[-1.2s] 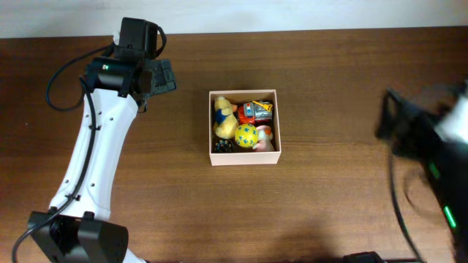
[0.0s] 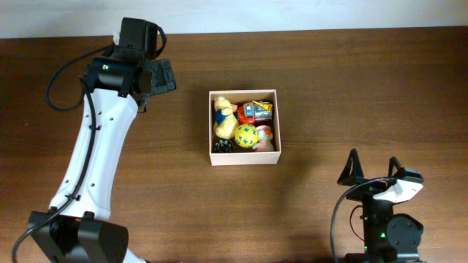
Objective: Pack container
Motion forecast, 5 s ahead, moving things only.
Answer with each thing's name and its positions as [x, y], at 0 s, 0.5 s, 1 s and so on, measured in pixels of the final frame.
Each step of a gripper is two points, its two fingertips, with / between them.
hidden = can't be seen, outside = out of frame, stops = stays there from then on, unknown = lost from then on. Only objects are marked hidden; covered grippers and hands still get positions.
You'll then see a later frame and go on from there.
robot's left gripper: [122, 87]/[162, 78] [122, 87]/[162, 78] [122, 87]/[162, 78] [122, 87]/[162, 78] [122, 87]/[162, 78] [112, 83]/[154, 72] [41, 106]/[97, 85] [54, 184]/[103, 164] [89, 178]/[124, 160] [99, 176]/[136, 163] [108, 166]/[148, 163]
robot's right gripper: [352, 151]/[390, 158] [337, 159]/[377, 158] [334, 160]/[374, 159] stops

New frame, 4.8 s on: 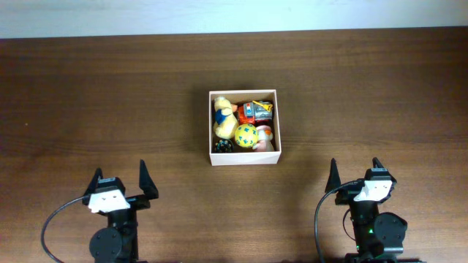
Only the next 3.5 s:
robot's left gripper: [101, 169]/[141, 161] [111, 166]/[152, 166] [110, 167]/[150, 165] [106, 169]/[146, 165] stops

